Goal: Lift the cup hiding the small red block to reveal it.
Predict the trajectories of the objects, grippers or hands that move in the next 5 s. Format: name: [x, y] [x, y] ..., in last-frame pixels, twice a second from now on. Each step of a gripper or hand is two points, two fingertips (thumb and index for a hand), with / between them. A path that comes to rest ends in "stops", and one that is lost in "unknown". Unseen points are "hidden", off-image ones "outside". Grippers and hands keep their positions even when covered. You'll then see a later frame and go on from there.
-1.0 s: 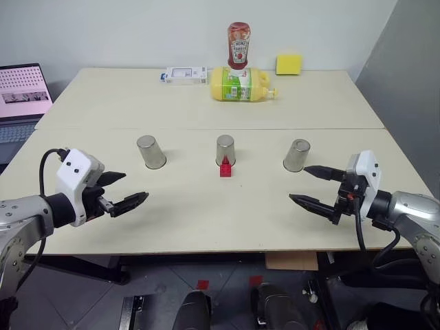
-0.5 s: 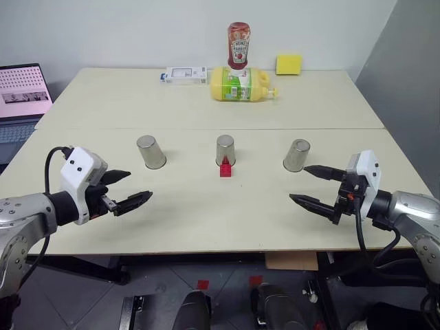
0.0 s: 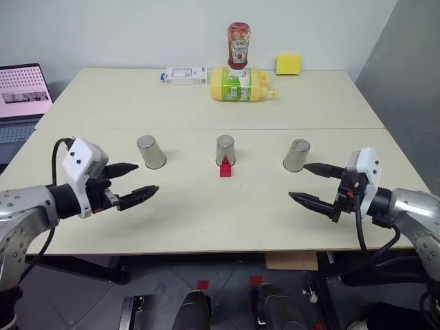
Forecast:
small red block: [225, 171] [225, 171] [225, 171] [225, 171] hidden hidden hidden hidden hidden hidden [157, 156]
steel cup: [225, 150] [225, 150] [225, 150] [224, 149] [228, 153] [152, 149] [149, 151] [149, 151] [150, 150] [145, 150] [112, 148]
steel cup: [151, 152] [151, 152] [151, 152] [151, 152] [151, 152] [221, 152] stops
left gripper: [138, 166]/[159, 187] [159, 154]/[178, 175] [159, 155]/[177, 177] [149, 167]/[168, 188] [148, 164]/[168, 185] [147, 161]/[167, 180] [137, 151]/[160, 162] [140, 145]/[163, 156] [143, 144]/[166, 150] [137, 143]/[158, 146] [103, 142]/[124, 144]
right gripper: [302, 166]/[288, 193] [303, 166]/[288, 193] [303, 168]/[288, 195] [301, 164]/[286, 191] [302, 167]/[287, 194] [298, 168]/[284, 195] [279, 167]/[266, 196] [270, 161]/[257, 189] [267, 159]/[254, 185] [267, 158]/[254, 184] [267, 155]/[254, 181]
hand on the left: outside outside outside outside [146, 149]/[138, 158] [214, 155]/[218, 164] outside outside outside outside outside
hand on the right: outside outside outside [231, 155]/[214, 151] [234, 162]/[217, 157] [199, 148]/[189, 134] [358, 115]/[355, 109] outside outside outside outside

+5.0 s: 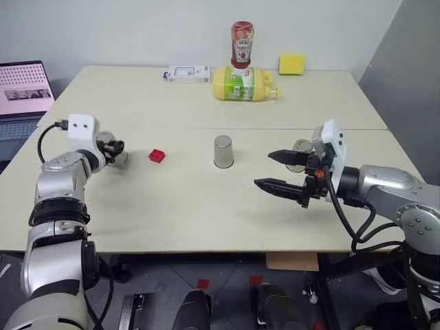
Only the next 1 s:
steel cup: [112, 148] [110, 155] [105, 156]
left gripper: [103, 142]/[124, 144] [97, 144]/[124, 145] [86, 98]/[120, 115]
right gripper: [267, 155]/[254, 181] [267, 155]/[253, 180] [278, 142]/[261, 168]

